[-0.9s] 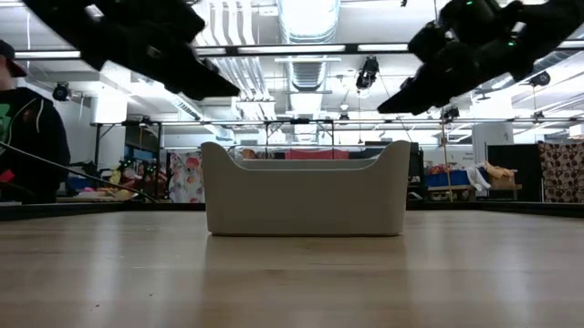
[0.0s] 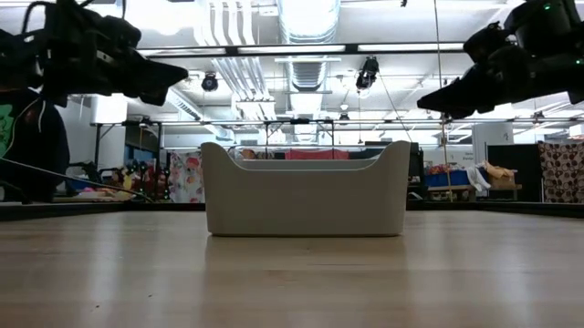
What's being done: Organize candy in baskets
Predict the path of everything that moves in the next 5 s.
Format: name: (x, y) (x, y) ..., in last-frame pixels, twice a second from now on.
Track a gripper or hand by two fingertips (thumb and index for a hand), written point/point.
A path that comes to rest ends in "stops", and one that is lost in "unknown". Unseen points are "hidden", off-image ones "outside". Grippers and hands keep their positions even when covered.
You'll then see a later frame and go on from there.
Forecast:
passerby's hand: outside outside outside outside outside outside outside (226, 59)/(216, 44) (303, 72)/(292, 59) outside outside
robot's left gripper: (186, 73)/(186, 73) (169, 79)/(169, 79) (154, 73)/(154, 73) (160, 94)/(160, 94) (164, 114)/(164, 114) (175, 108)/(175, 108) (147, 79)/(147, 79) (140, 74)/(140, 74) stops
robot's right gripper: (420, 101)/(417, 103) (425, 103)/(423, 104) (433, 103)/(431, 104) (436, 105)/(436, 105) (437, 115)/(437, 116) (437, 116)/(438, 117) (437, 120)/(438, 121) (438, 125)/(438, 126) (438, 125)/(438, 126) (439, 115)/(439, 116) (450, 80)/(449, 82)

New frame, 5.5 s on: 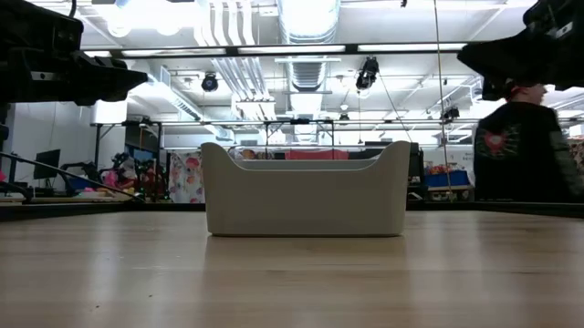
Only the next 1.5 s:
robot's right gripper: (457, 67)/(454, 70) (456, 80)/(453, 82) stops

